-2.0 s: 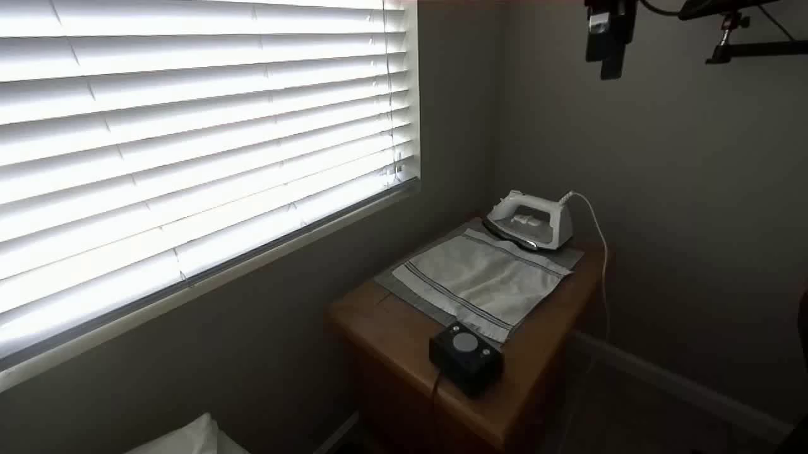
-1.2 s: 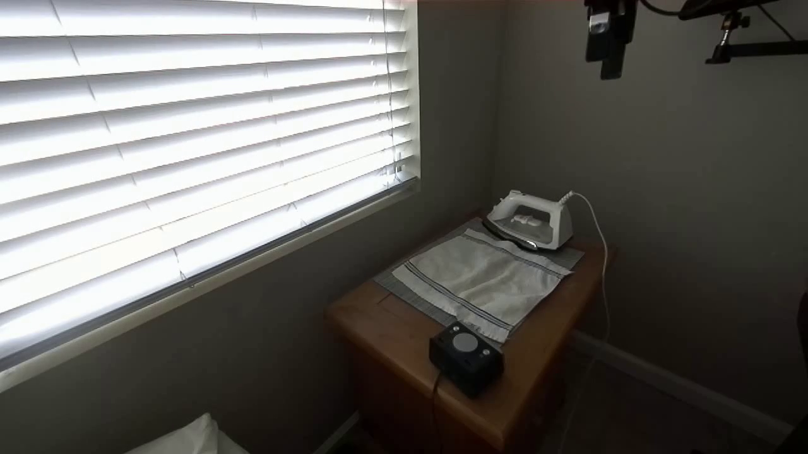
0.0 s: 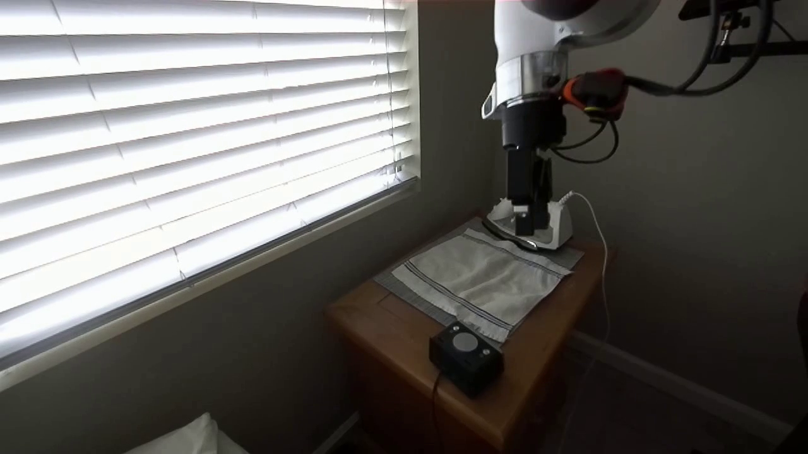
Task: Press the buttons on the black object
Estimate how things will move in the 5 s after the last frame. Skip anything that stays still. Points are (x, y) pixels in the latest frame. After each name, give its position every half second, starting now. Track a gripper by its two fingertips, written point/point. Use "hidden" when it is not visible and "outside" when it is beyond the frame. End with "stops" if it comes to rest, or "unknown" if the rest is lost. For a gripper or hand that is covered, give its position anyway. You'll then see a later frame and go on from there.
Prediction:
gripper: (541, 229)/(527, 236) (527, 262)/(512, 274) (527, 267)/(513, 281) (517, 299)/(509, 311) (498, 320)/(495, 323) (482, 332)/(482, 332) (483, 343)/(483, 343) (487, 342)/(487, 342) (496, 342)/(496, 342) (495, 346)/(495, 346) (491, 347)/(491, 347)

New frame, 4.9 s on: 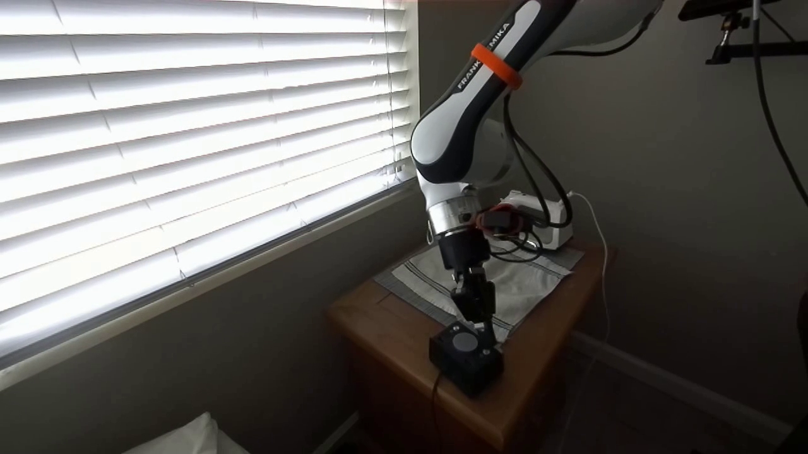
gripper: (492, 347)/(491, 347) (489, 350)/(489, 350) (491, 350)/(491, 350) (493, 349)/(493, 349) (492, 352)/(492, 352) (491, 353)/(491, 353) (493, 355)/(493, 355) (493, 354)/(492, 355) (487, 361)/(487, 361) (471, 342)/(470, 342) (462, 307)/(462, 308)

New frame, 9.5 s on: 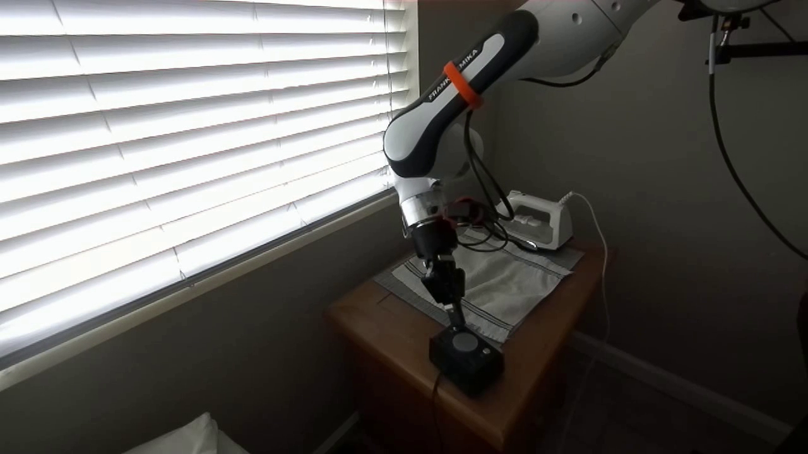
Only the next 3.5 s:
gripper: (461, 326)/(461, 326) (464, 328)/(464, 329) (463, 329)/(462, 329) (463, 330)/(463, 330) (462, 330)/(462, 330) (442, 331)/(442, 332) (425, 293)/(425, 293) (453, 228)/(438, 236)

